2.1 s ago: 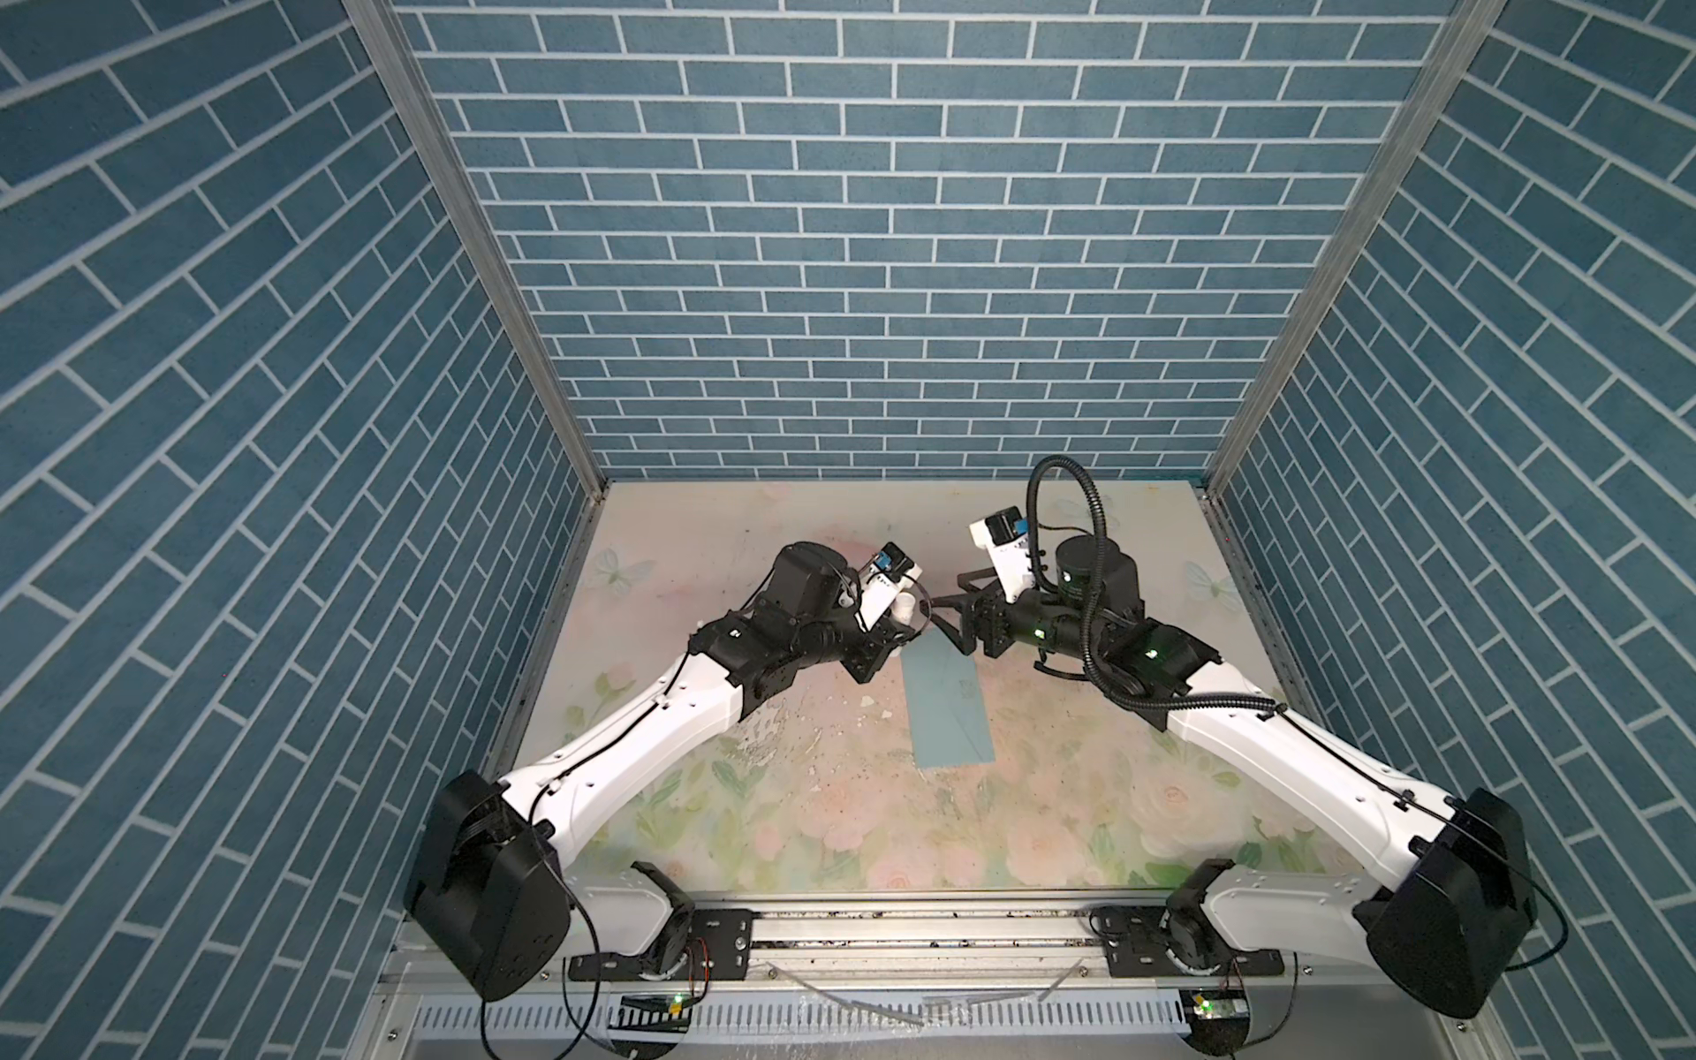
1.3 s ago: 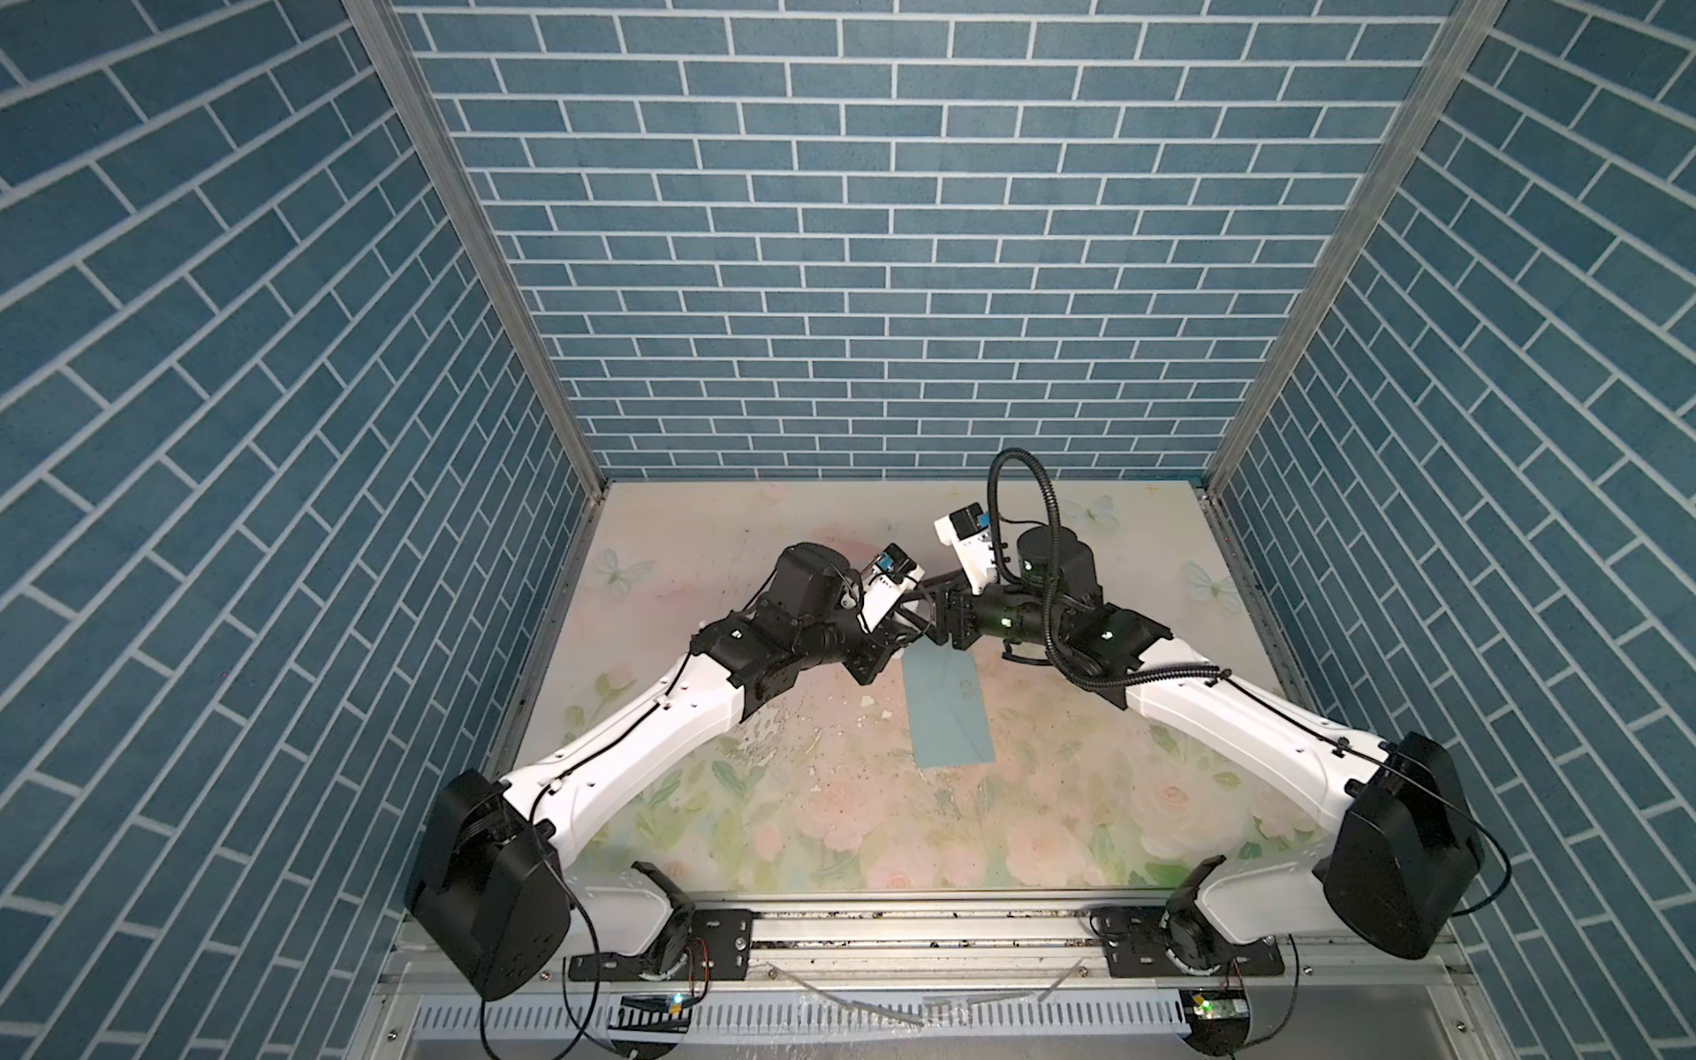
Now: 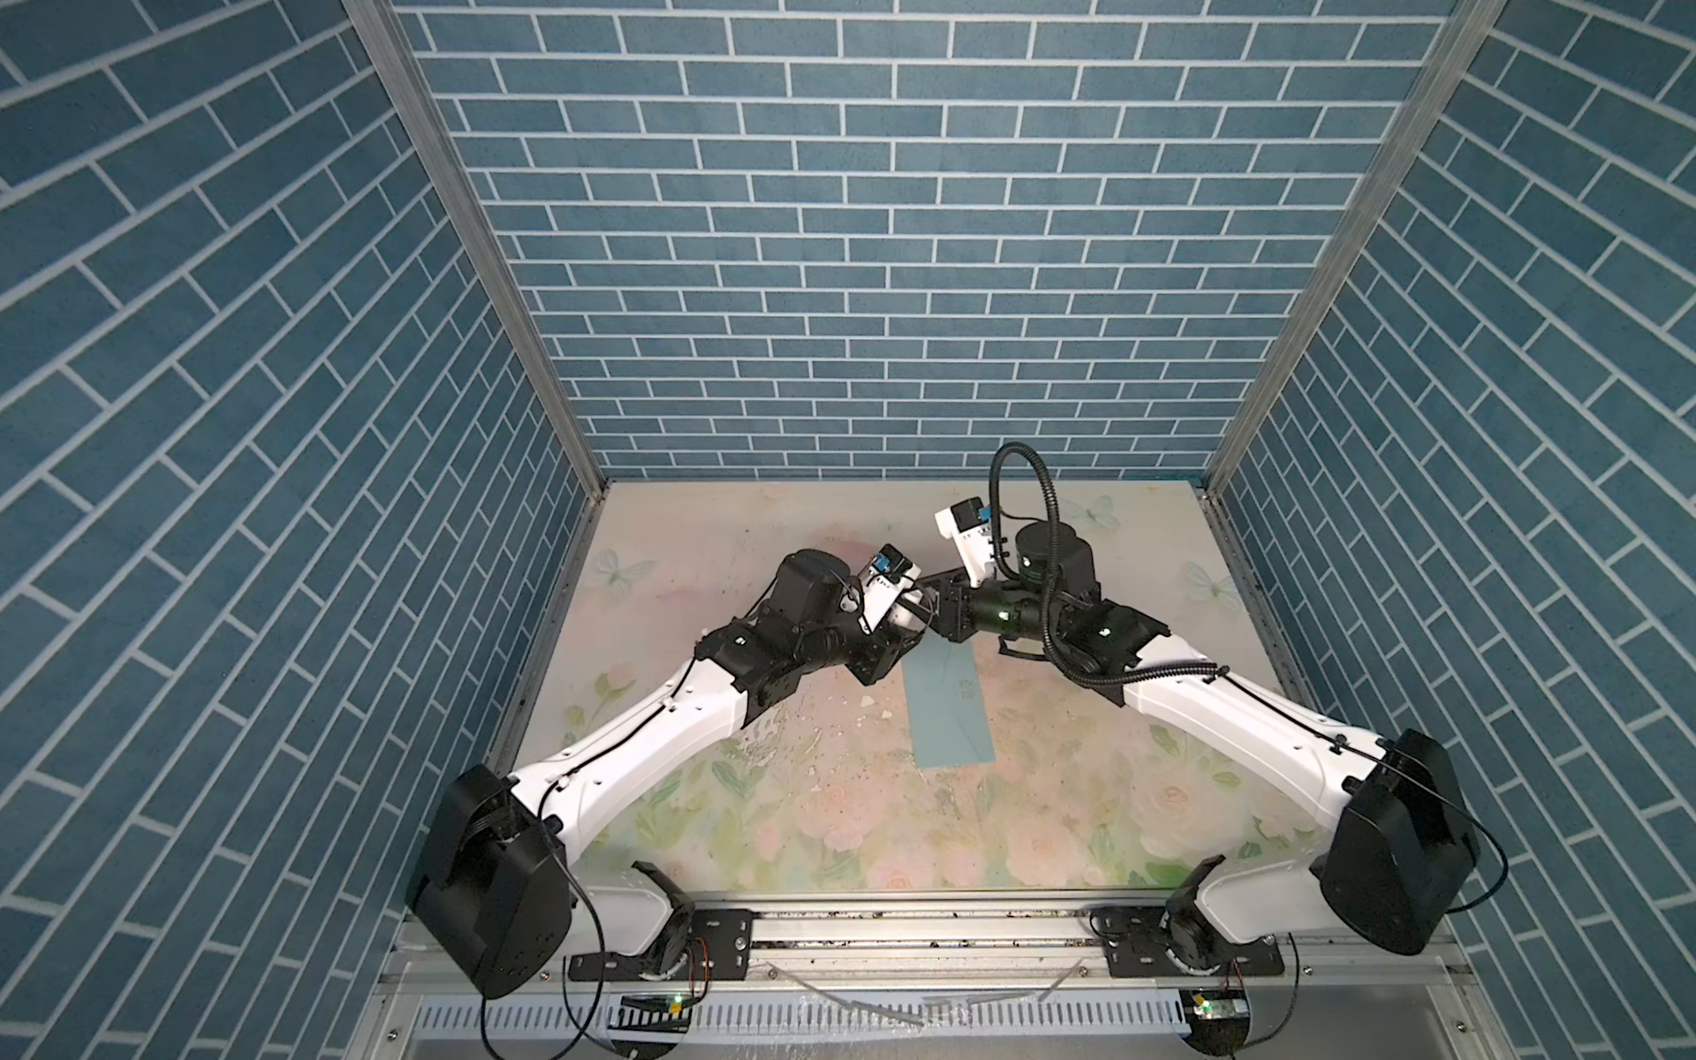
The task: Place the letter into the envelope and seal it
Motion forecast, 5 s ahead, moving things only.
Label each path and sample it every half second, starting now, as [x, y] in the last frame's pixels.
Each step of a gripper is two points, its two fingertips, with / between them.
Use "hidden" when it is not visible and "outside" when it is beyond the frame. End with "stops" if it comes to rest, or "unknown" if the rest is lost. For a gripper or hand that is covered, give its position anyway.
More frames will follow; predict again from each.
robot's left gripper: [898, 616]/[921, 638] [907, 620]/[919, 632] [893, 623]/[906, 636] [896, 623]/[909, 635] [899, 625]/[911, 637] [901, 629]/[914, 641] [903, 632]/[915, 643] [904, 632]/[916, 644] [907, 632]/[919, 643] [918, 633]/[929, 646] [928, 651]/[936, 666]
robot's right gripper: [895, 592]/[903, 588] [900, 587]/[911, 583] [1004, 564]/[1045, 560] [1057, 605]/[1103, 602] [1058, 617]/[1096, 612] [1061, 612]/[1089, 608] [1062, 610]/[1081, 607] [1064, 611]/[1077, 609] [1066, 582]/[1080, 581] [1057, 559]/[1070, 558] [1012, 566]/[1021, 564]

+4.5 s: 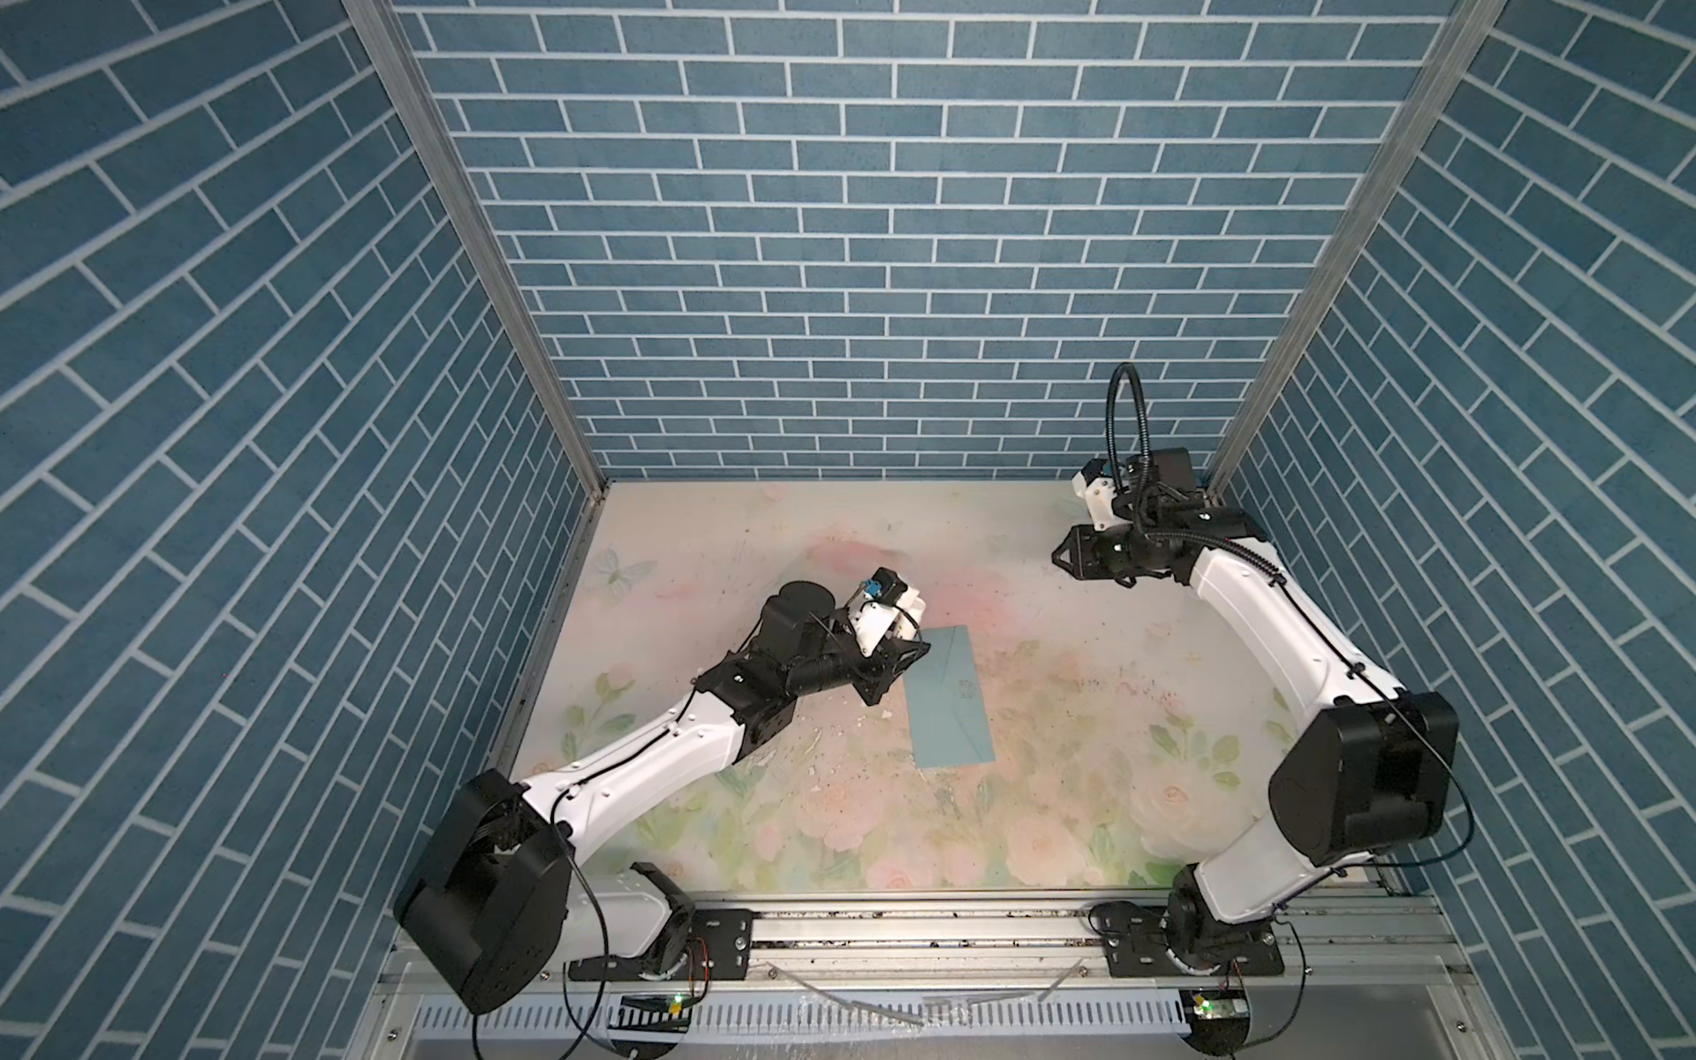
white glue stick: [906, 623] [913, 644] [916, 652] [917, 656] [917, 657] [918, 663] stops
small translucent glue cap: hidden [999, 575] [970, 602] [949, 623] [940, 631] [937, 639] [934, 646] stops
robot's left gripper: [918, 635]/[929, 648] [928, 651]/[936, 667] [932, 658]/[939, 674] [933, 661]/[940, 677] [933, 663]/[940, 679] [935, 669]/[941, 685] stops
robot's right gripper: [1055, 558]/[1069, 558] [1007, 569]/[1015, 567] [964, 603]/[970, 599] [949, 625]/[955, 622] [940, 634]/[945, 630] [936, 638]/[942, 634] stops

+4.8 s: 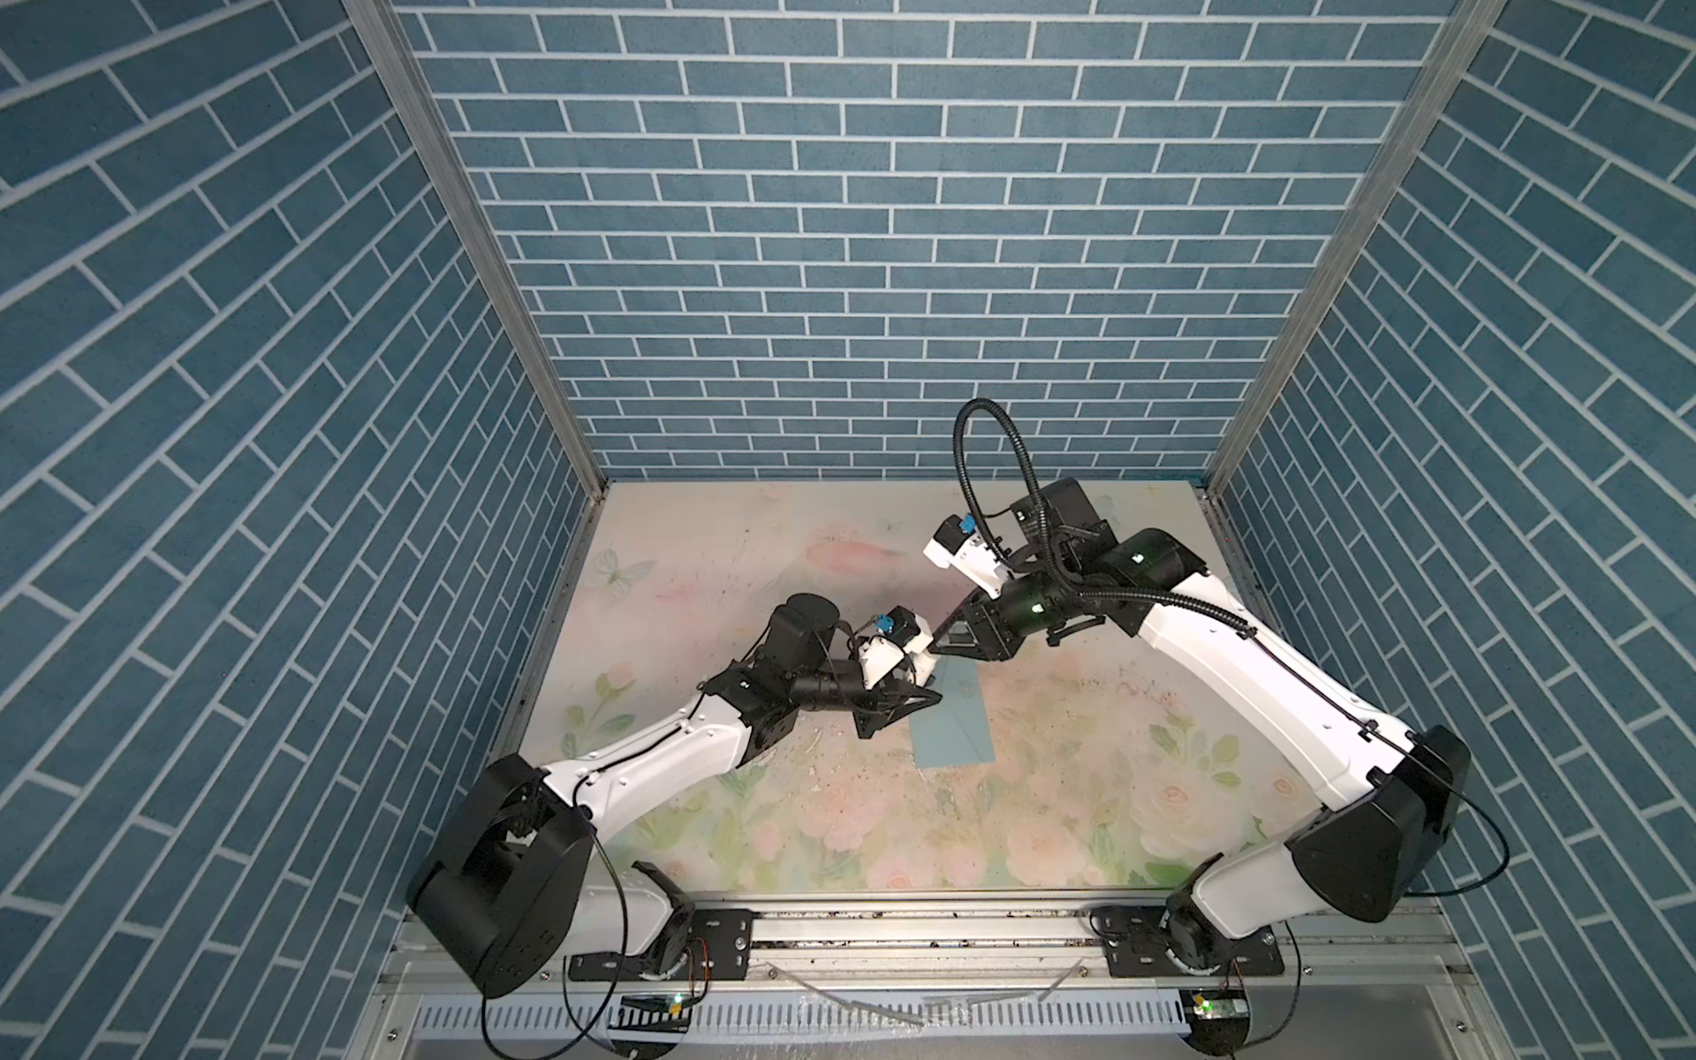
white glue stick: [920, 673] [922, 671] [922, 670] [921, 671] [916, 677] [906, 684] [901, 689] [900, 686] [912, 644] [917, 627] [922, 617]
small translucent glue cap: [930, 652] [930, 650] [930, 649] [927, 650] [921, 658] [912, 666] [906, 671] [906, 667] [920, 622] [921, 603] [925, 594]
robot's left gripper: [936, 682]/[941, 698] [937, 680]/[943, 696] [939, 678]/[944, 694] [939, 676]/[945, 691] [933, 681]/[940, 695] [924, 695]/[931, 708] [920, 693]/[928, 707] [920, 691]/[928, 705] [936, 650]/[943, 666] [942, 636]/[950, 650] [948, 630]/[956, 643]
robot's right gripper: [928, 649]/[935, 641] [927, 647]/[935, 638] [924, 650]/[933, 640] [922, 650]/[930, 641] [916, 659]/[923, 650] [907, 676]/[915, 667] [903, 674]/[911, 666] [902, 669]/[910, 660] [926, 646]/[949, 614] [931, 646]/[960, 616] [910, 627]/[935, 604]

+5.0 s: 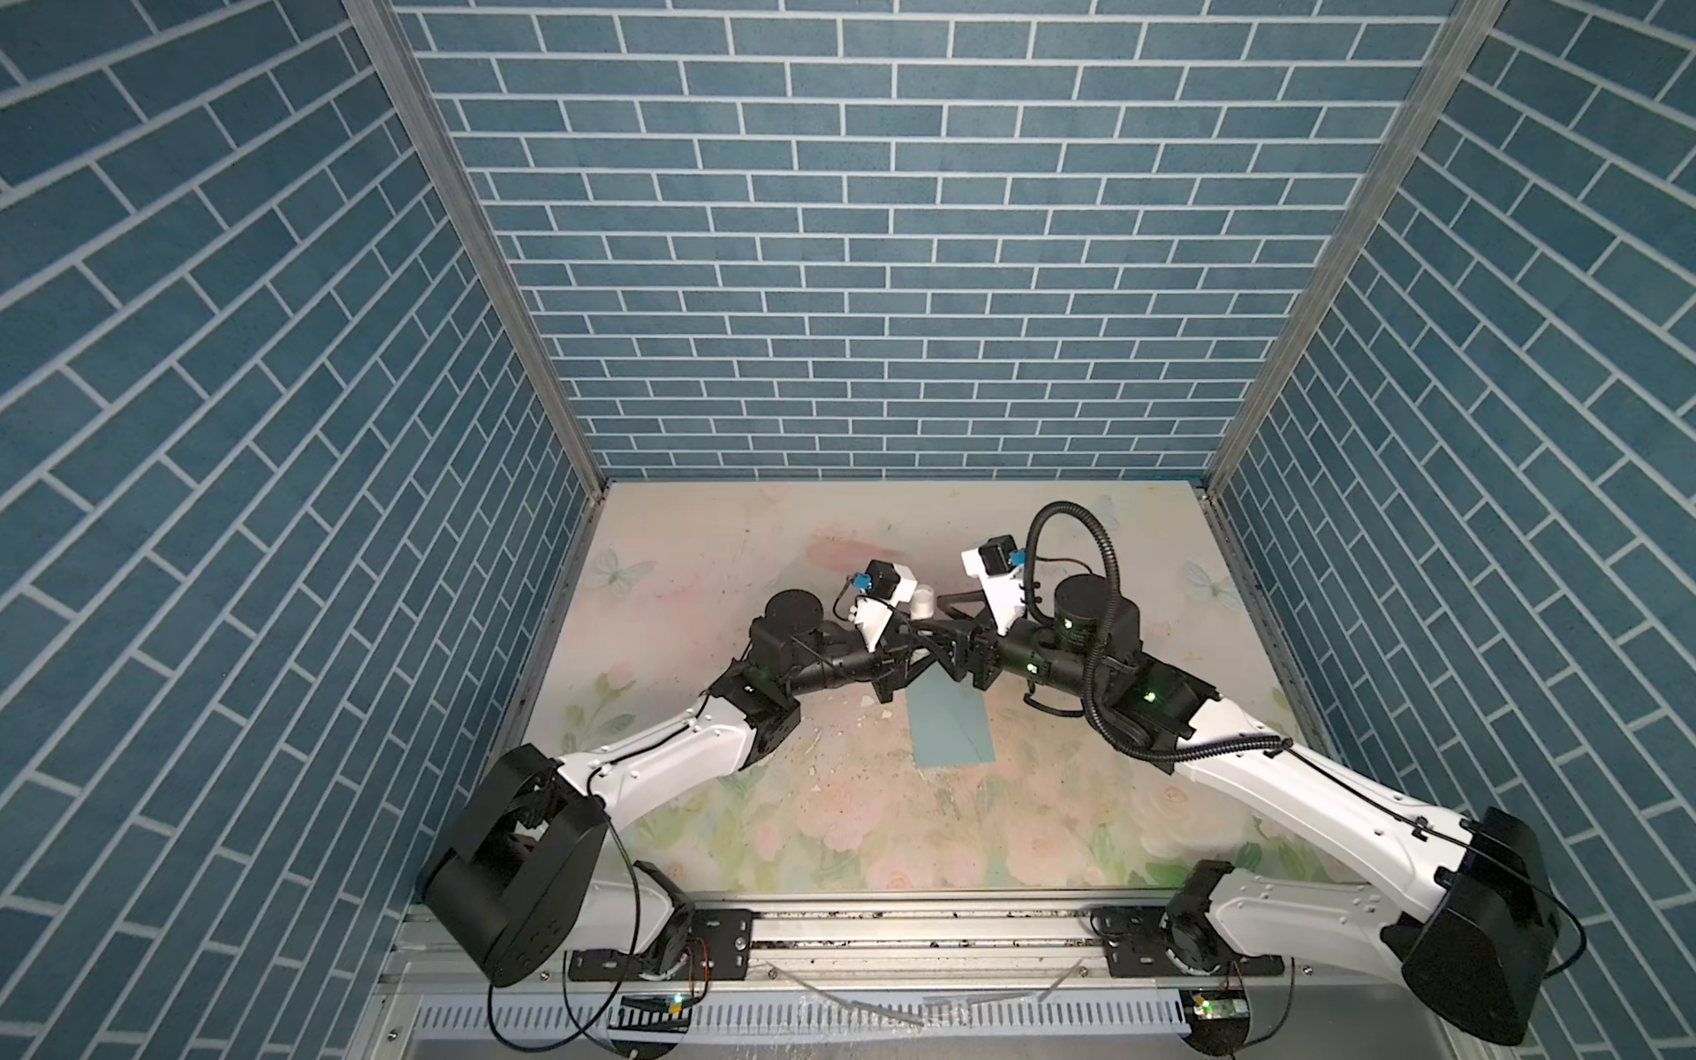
white glue stick: [922, 617] [926, 614] [996, 580] [1047, 589] [1047, 611] stops
small translucent glue cap: [925, 594] [929, 590] [999, 551] hidden hidden hidden hidden [1039, 591] stops
robot's left gripper: [948, 630]/[956, 643] [947, 630]/[955, 642] [920, 607]/[955, 649] [889, 604]/[937, 649] [885, 605]/[934, 648] [882, 608]/[932, 650] [881, 606]/[931, 648] [877, 605]/[929, 645] [870, 607]/[922, 647] [864, 608]/[917, 646] [769, 582]/[838, 603]
robot's right gripper: [910, 627]/[935, 604] [910, 619]/[921, 609] [1001, 558]/[1016, 555] [1043, 578]/[1058, 579] [1034, 603]/[1048, 605] [1031, 610]/[1045, 611] [1027, 610]/[1044, 612] [1016, 608]/[1049, 611] [1014, 608]/[1049, 611] [1013, 606]/[1050, 610] [1040, 522]/[1090, 525]

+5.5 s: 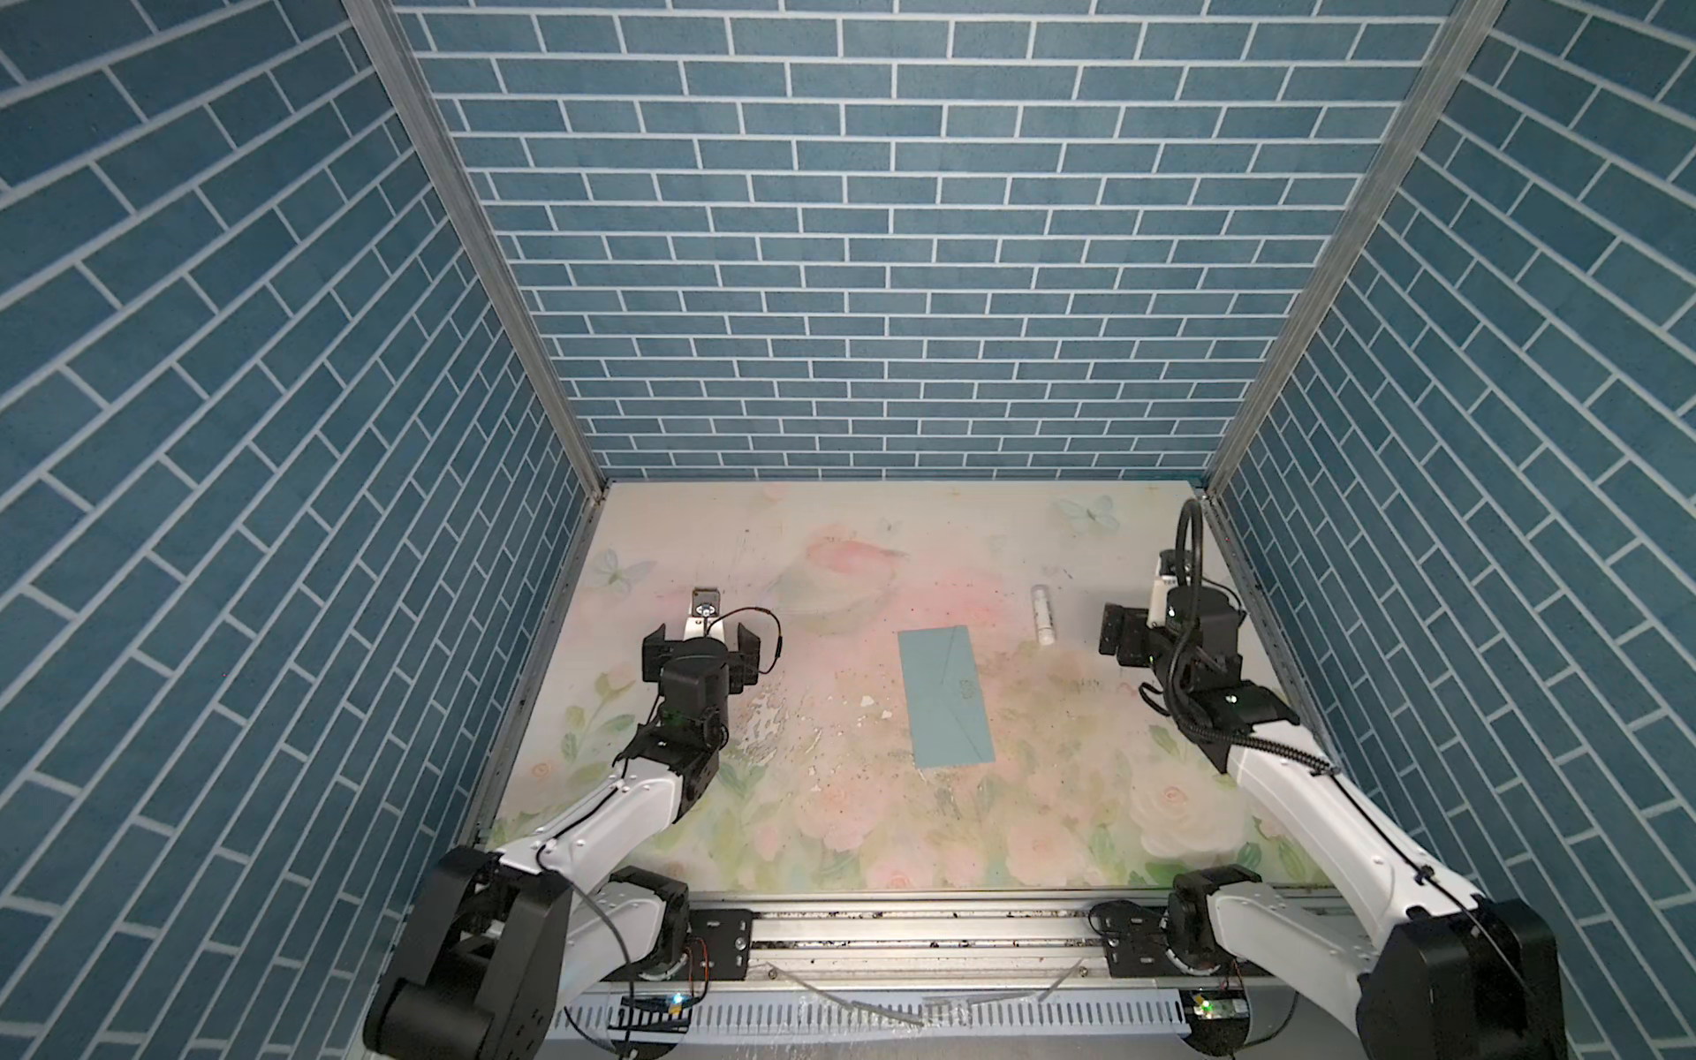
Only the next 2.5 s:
robot's right gripper: [1110, 609]/[1177, 613] [1141, 646]/[1210, 656] [1150, 635]/[1218, 646] [1131, 631]/[1191, 639] [1125, 628]/[1188, 635] unknown

